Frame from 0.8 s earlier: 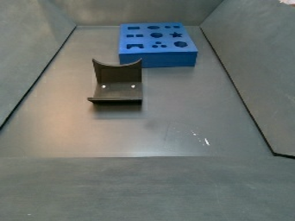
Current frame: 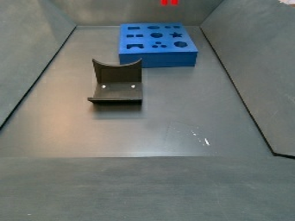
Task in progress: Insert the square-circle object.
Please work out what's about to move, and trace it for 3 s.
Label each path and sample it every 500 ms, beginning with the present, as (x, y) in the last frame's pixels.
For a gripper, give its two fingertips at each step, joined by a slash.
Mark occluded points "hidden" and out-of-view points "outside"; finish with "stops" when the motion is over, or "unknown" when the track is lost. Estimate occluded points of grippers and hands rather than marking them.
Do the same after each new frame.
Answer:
red square-circle peg: (170, 0) (173, 5) (176, 10) (176, 13) (175, 14) (177, 18) (177, 22)
robot gripper: outside outside (167, 6)/(186, 6) (167, 9)/(186, 8) (167, 11)/(185, 10) (168, 17)/(186, 16) (168, 20)/(186, 19)

